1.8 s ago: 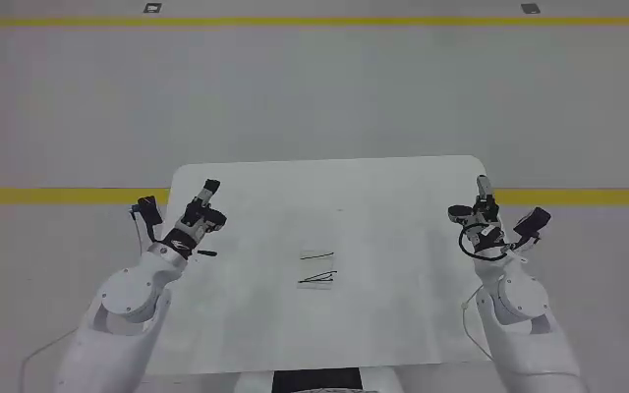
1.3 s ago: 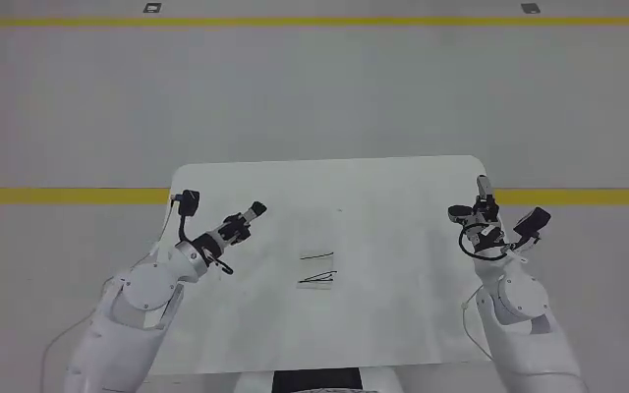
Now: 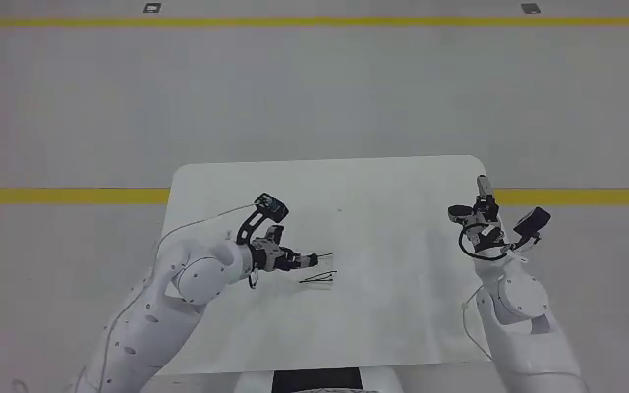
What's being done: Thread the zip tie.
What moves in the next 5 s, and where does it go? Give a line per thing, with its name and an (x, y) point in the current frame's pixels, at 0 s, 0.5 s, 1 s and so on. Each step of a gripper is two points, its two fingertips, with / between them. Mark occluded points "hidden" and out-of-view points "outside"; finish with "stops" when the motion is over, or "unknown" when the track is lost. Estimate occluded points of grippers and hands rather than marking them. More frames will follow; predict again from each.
robot's left gripper: (288, 235)/(328, 261) (304, 246)/(342, 282) (303, 252)/(339, 295) (302, 252)/(338, 296) (308, 248)/(341, 295) (314, 244)/(342, 295) (318, 243)/(339, 296) (325, 246)/(341, 303) (320, 241)/(337, 297) (319, 245)/(332, 289) (326, 255)/(334, 277)

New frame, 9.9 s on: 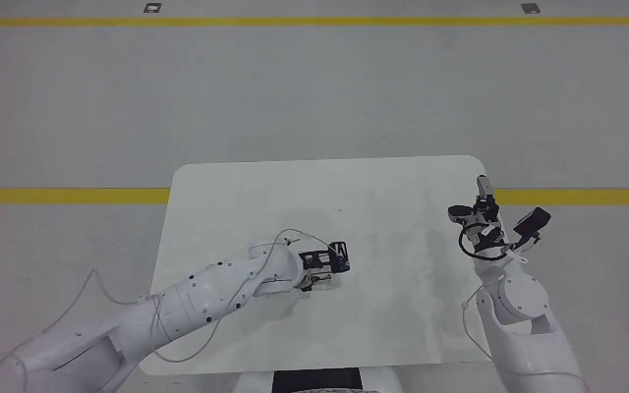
black zip tie: (316, 275) (316, 274) (316, 273) (313, 269) (310, 265) (307, 261) (304, 257) stops
robot's left gripper: (325, 265)/(327, 278) (324, 269)/(325, 276) (325, 270)/(325, 271) (323, 266)/(323, 266) (318, 266)/(318, 266) (320, 261)/(320, 261) stops
robot's right gripper: (494, 167)/(467, 202) (494, 167)/(467, 202) (494, 167)/(467, 202) (494, 167)/(467, 202) (494, 167)/(467, 202) (494, 167)/(467, 202) (494, 167)/(467, 202) (412, 184)/(414, 219) (391, 194)/(397, 227) (364, 226)/(369, 262) (345, 235)/(351, 273)

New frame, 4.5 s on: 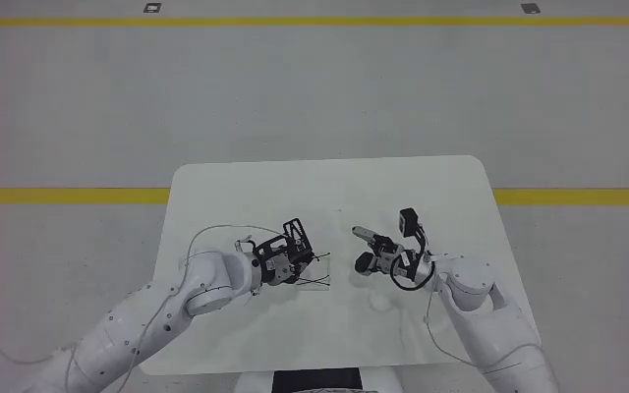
robot's right gripper: (364, 226)/(369, 262) (345, 235)/(351, 273) (341, 243)/(346, 281) (339, 243)/(343, 281) (333, 253)/(335, 269) (331, 256)/(332, 267) (327, 256)/(328, 262) stops

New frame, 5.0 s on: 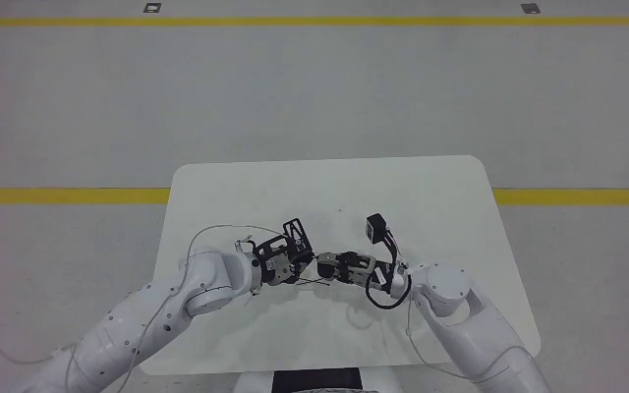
black zip tie: (308, 257) (310, 257) (314, 257) (328, 256) (343, 252) (348, 251) (347, 256) (343, 262) (343, 267) (335, 269) (326, 276)
robot's left gripper: (321, 258)/(321, 258) (321, 258)/(321, 258) (321, 258)/(321, 258) (320, 255)/(322, 261) (301, 232)/(328, 282) (302, 236)/(330, 284) (305, 239)/(333, 268) (302, 243)/(322, 251) (307, 255)/(312, 243) (307, 272)/(302, 253) (312, 284)/(292, 254)
robot's right gripper: (327, 257)/(329, 262) (326, 256)/(327, 262) (327, 259)/(327, 259) (331, 257)/(331, 257) (348, 250)/(348, 250) (355, 249)/(355, 250) (361, 258)/(361, 258) (355, 265)/(355, 265) (360, 269)/(359, 269) (352, 272)/(352, 272) (349, 277)/(349, 277)

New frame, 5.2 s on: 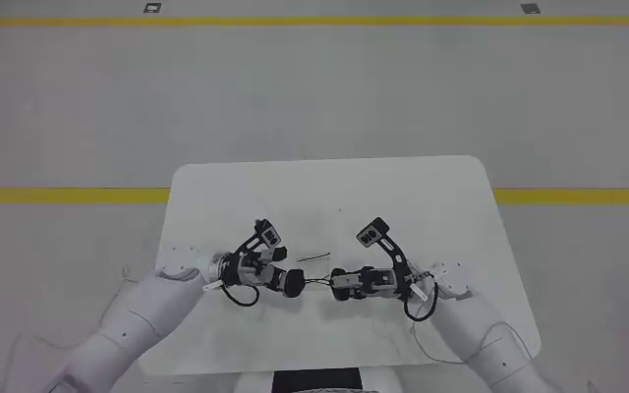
robot's left gripper: (316, 286)/(294, 253) (325, 292)/(307, 258) (328, 292)/(307, 258) (330, 293)/(310, 258) (330, 288)/(314, 260) (330, 286)/(320, 264) (332, 285)/(326, 270) (331, 283)/(329, 275) (331, 281)/(330, 280) stops
robot's right gripper: (343, 283)/(342, 283) (331, 286)/(331, 286) (330, 284)/(329, 284) (331, 283)/(330, 283) (334, 283)/(334, 284) (334, 292)/(334, 292) (334, 288)/(334, 288) stops

